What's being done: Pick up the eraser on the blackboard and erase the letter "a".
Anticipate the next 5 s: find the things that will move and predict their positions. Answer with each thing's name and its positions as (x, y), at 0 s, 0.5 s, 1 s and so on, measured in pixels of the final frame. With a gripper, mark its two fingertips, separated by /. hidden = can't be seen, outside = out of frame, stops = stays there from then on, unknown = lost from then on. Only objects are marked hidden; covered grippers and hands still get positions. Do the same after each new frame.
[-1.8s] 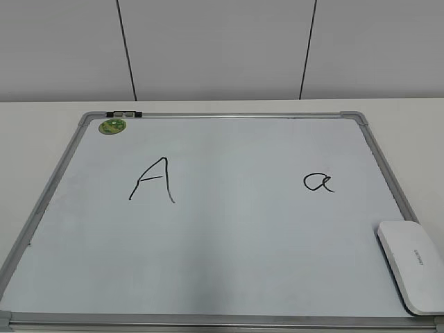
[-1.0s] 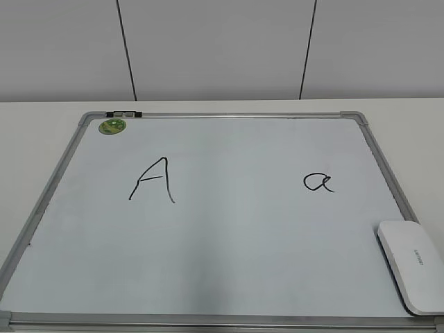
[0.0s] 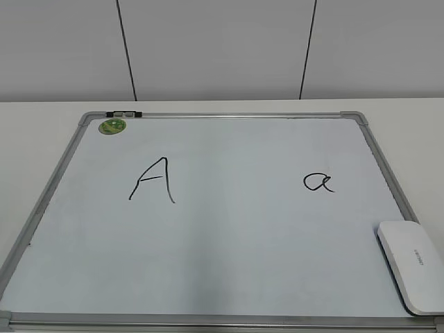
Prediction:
left gripper: outside outside outside outside (37, 175)/(7, 177) (53, 182)/(31, 185) (53, 181)/(35, 184) (55, 183)/(39, 187) (57, 186)/(43, 190) stops

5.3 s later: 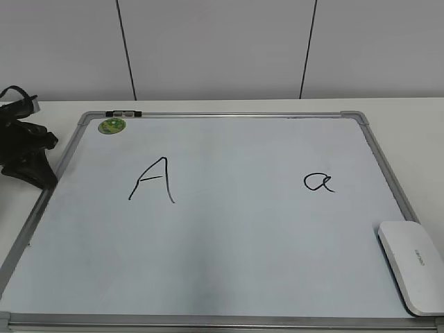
white whiteboard eraser: (415, 267) (415, 267) (415, 267) (415, 267) (415, 267) (415, 267) (410, 241) (400, 185) (364, 174) (351, 178) (321, 183)
right gripper: outside outside (436, 259)/(443, 257) (410, 261)/(443, 258) (393, 266)/(443, 262) (389, 272)/(443, 265) (386, 243)/(439, 236) (374, 185)/(427, 178) (343, 175)/(387, 167) (331, 181)/(372, 171) (303, 187)/(342, 174)

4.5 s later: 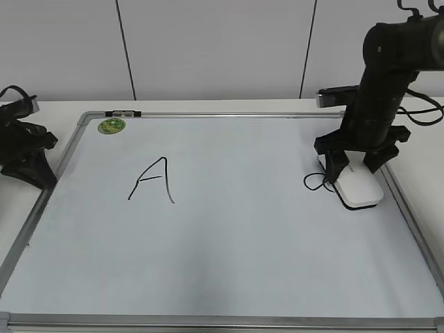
white whiteboard eraser: (350, 178) (320, 183) (305, 183) (340, 169) (376, 155) (396, 169) (385, 173) (378, 176) stops
left gripper: (54, 185)/(44, 189) (55, 185)/(45, 189) (55, 185)/(45, 189) (55, 185)/(45, 189) (55, 185)/(45, 189) (55, 185)/(45, 189) (55, 185)/(45, 189) (55, 185)/(45, 189) (55, 185)/(45, 189) (55, 185)/(45, 189) (48, 148)/(31, 152)
right gripper: (331, 181)/(372, 171) (302, 187)/(340, 174) (288, 188)/(325, 172) (321, 173)/(362, 160) (354, 158)/(399, 147) (372, 171)/(420, 166) (363, 175)/(409, 171) (357, 176)/(401, 173) (358, 175)/(401, 171) (360, 156)/(404, 155) (364, 139)/(407, 137)

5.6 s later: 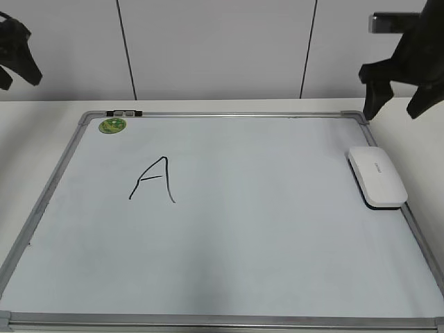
right gripper: (368, 119)/(412, 117) (422, 16)/(443, 14) outside outside outside outside outside outside outside outside outside

